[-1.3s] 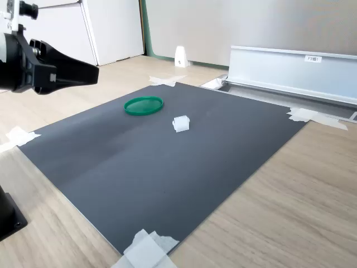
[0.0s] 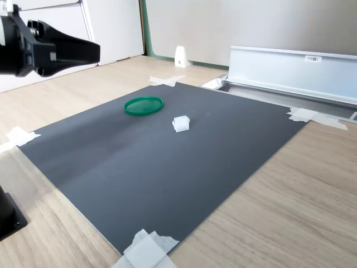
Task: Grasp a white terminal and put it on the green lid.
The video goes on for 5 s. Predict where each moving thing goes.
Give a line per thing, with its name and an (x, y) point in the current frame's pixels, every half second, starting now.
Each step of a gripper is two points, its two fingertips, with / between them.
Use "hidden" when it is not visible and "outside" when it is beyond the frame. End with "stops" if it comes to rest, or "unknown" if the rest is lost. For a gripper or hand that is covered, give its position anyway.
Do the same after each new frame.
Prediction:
white terminal: (181, 123) (181, 123) (181, 123) (181, 123) (181, 123) (181, 123) (181, 123) (180, 123) (173, 112) (149, 94) (142, 97)
black robot gripper: (98, 52)/(100, 54) (88, 55)/(90, 58) (89, 43)/(92, 44) (114, 64)/(126, 67) (139, 84)/(159, 89) (160, 105)/(187, 111) (163, 120)/(191, 126) (168, 126)/(190, 132) (167, 116)/(180, 119) (142, 98)/(155, 99) (136, 101)/(148, 102)

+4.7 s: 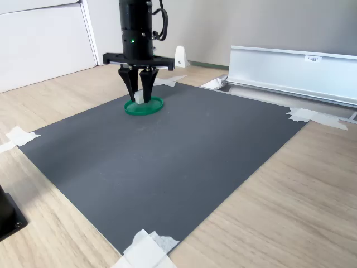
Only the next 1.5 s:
black robot gripper: (134, 100)/(147, 102) (137, 102)/(150, 103) (150, 53)/(159, 53) (163, 4)/(169, 4)

